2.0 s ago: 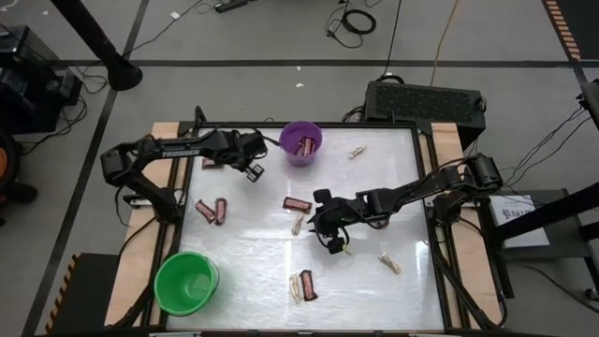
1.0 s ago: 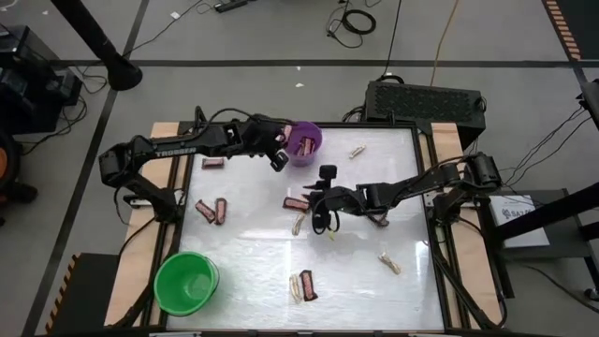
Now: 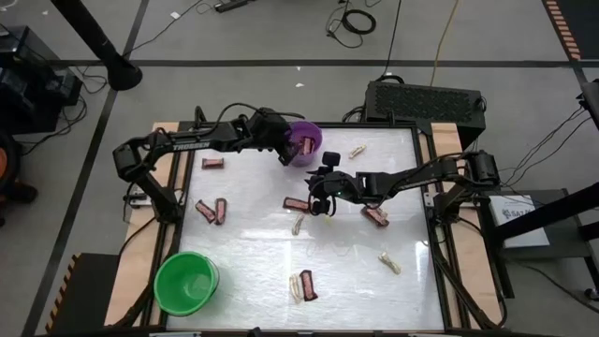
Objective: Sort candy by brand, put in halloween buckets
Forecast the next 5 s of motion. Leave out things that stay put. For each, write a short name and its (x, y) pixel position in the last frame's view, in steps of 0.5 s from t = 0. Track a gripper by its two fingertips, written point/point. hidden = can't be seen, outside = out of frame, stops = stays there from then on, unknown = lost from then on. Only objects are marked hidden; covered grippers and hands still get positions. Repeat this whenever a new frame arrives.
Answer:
robot's left gripper: (289, 137)/(294, 143) (253, 170)/(257, 181) (231, 191)/(238, 201) (216, 200)/(224, 208) (219, 201)/(227, 209) (221, 202)/(228, 211) (229, 201)/(230, 203) (254, 206)/(254, 208) (265, 223)/(265, 226) (274, 229)/(273, 232) (276, 229)/(275, 232)
robot's right gripper: (306, 179)/(307, 172) (301, 207)/(301, 201) (295, 230)/(294, 223) (295, 229)/(294, 223) (295, 229)/(294, 223) (295, 229)/(294, 222) (295, 229)/(294, 222) (294, 230)/(292, 223) (283, 238)/(281, 232) (281, 236)/(278, 224) (279, 232)/(276, 220)

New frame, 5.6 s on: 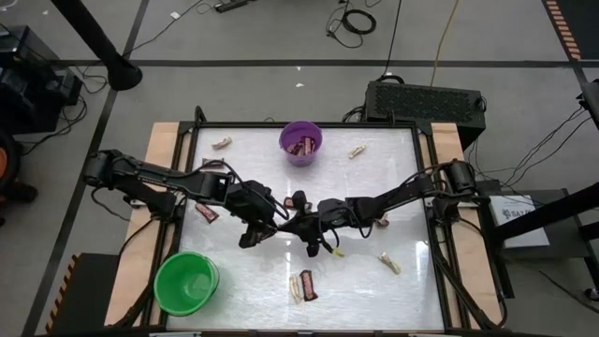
brown candy bar: hidden hidden (296, 144) (304, 138) stops
brown candy bar: (298, 204) (298, 204) (298, 204) (298, 204) (298, 204) (298, 204) (298, 204) (299, 204) (301, 203) (301, 188) (301, 137)
robot's left gripper: (277, 226)/(276, 231) (255, 202)/(255, 215) (249, 196)/(250, 209) (248, 193)/(249, 206) (243, 180)/(246, 193) (240, 175)/(244, 188) (243, 176)/(247, 189) (245, 179)/(248, 193) (246, 182)/(249, 196) (242, 187)/(245, 200) (237, 191)/(241, 203)
robot's right gripper: (279, 228)/(279, 228) (289, 191)/(289, 191) (309, 131)/(309, 131) (311, 132)/(311, 131) (311, 138)/(315, 131) (317, 198)/(316, 190) (308, 209)/(306, 198) (308, 213)/(306, 198) (310, 206)/(310, 203) (313, 195)/(313, 194) (305, 139)/(305, 139)

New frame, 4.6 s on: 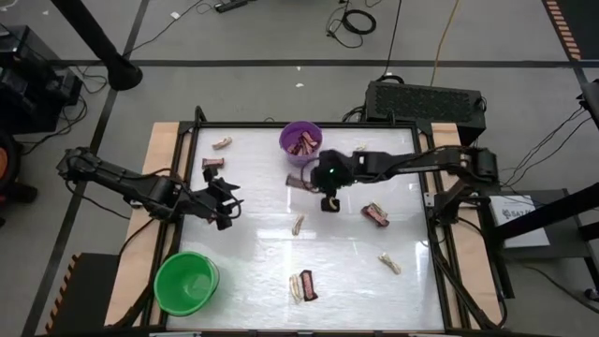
brown candy bar: (300, 183) (301, 125) (302, 133) (302, 141) (302, 144) stops
brown candy bar: (375, 216) (375, 216) (375, 216) (375, 216) (375, 216) (375, 216) (375, 216) (375, 216) (375, 216) (375, 216) (358, 209)
robot's right gripper: (311, 187)/(311, 187) (308, 135)/(308, 135) (307, 140)/(307, 140) (307, 142)/(309, 138) (328, 157)/(331, 150) (360, 192)/(363, 184) (367, 215)/(367, 207) (361, 216)/(362, 208) (361, 213)/(364, 205) (364, 213)/(368, 206) (367, 214)/(369, 210)

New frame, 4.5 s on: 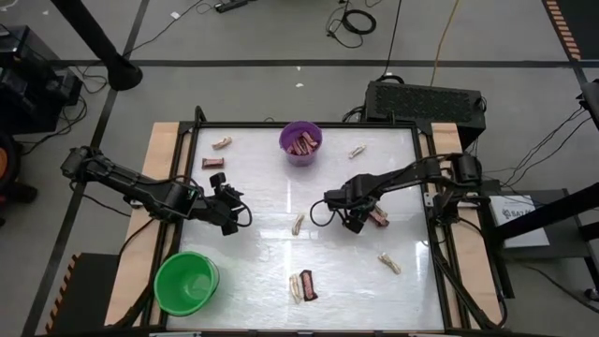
brown candy bar: (375, 216) (358, 209) (341, 202) hidden hidden hidden hidden (297, 141) stops
robot's left gripper: (244, 194)/(247, 207) (244, 195)/(247, 207) (245, 195)/(248, 207) (245, 197)/(247, 209) (246, 198)/(248, 210) (243, 192)/(247, 204) (239, 186)/(243, 197) (240, 193)/(242, 204) (240, 196)/(242, 208) (225, 200)/(227, 212) (217, 205)/(219, 215)
robot's right gripper: (364, 213)/(368, 206) (367, 214)/(369, 210) (349, 209)/(349, 209) (305, 181)/(305, 181) (290, 132)/(290, 132) (293, 131)/(293, 131) (295, 135)/(296, 132) (311, 163)/(312, 157) (328, 225)/(325, 218) (294, 240)/(291, 234) (295, 241)/(292, 234)

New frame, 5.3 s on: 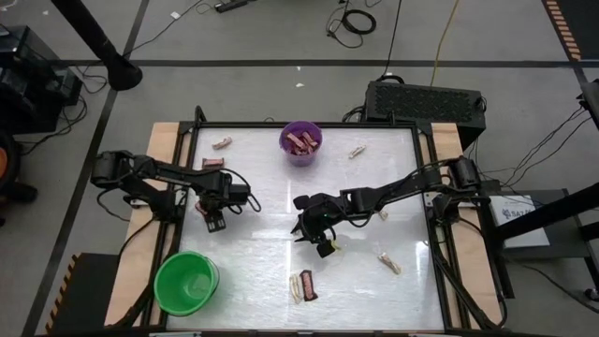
brown candy bar: (206, 212) (206, 212) hidden hidden hidden (265, 209) (269, 210) (270, 209) (272, 206) (281, 187) (302, 144)
robot's left gripper: (209, 207)/(211, 217) (209, 208)/(211, 218) (207, 213)/(208, 219) (225, 208)/(225, 208) (257, 203)/(257, 203) (271, 206)/(271, 206) (271, 207)/(271, 208) (273, 207)/(273, 208) (273, 206)/(273, 208) (261, 194)/(261, 205) (239, 189)/(241, 200)
robot's right gripper: (295, 241)/(292, 234) (295, 241)/(292, 234) (296, 241)/(292, 234) (295, 240)/(292, 233) (286, 238)/(282, 231) (275, 220)/(274, 212) (273, 211)/(273, 203) (274, 208)/(274, 200) (274, 206)/(274, 205) (282, 181)/(282, 181) (307, 128)/(307, 128)

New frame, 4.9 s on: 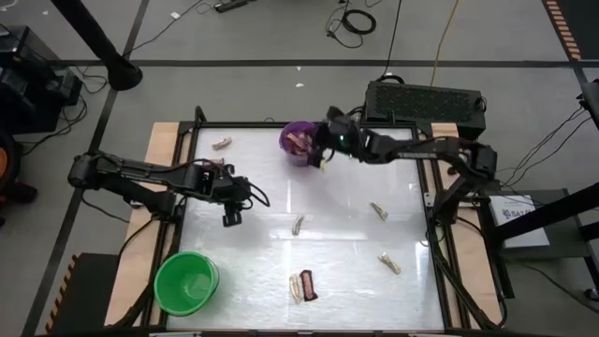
brown candy bar: (213, 163) hidden hidden hidden hidden (210, 162) (214, 162) (226, 160) hidden hidden hidden
robot's left gripper: (243, 192)/(244, 203) (238, 179)/(240, 190) (238, 177)/(240, 188) (226, 161)/(232, 170) (221, 157)/(226, 165) (217, 157)/(221, 166) (215, 160)/(219, 166) (225, 159)/(225, 160) (265, 156)/(266, 156) (299, 141)/(299, 142) (302, 137)/(303, 137)
robot's right gripper: (304, 132)/(304, 132) (311, 129)/(311, 129) (308, 134)/(311, 129) (311, 174)/(311, 167) (320, 197)/(319, 189) (321, 197)/(319, 189) (322, 198)/(320, 190) (322, 198)/(321, 191) (328, 202)/(327, 194) (323, 227)/(322, 220) (327, 260)/(324, 252)

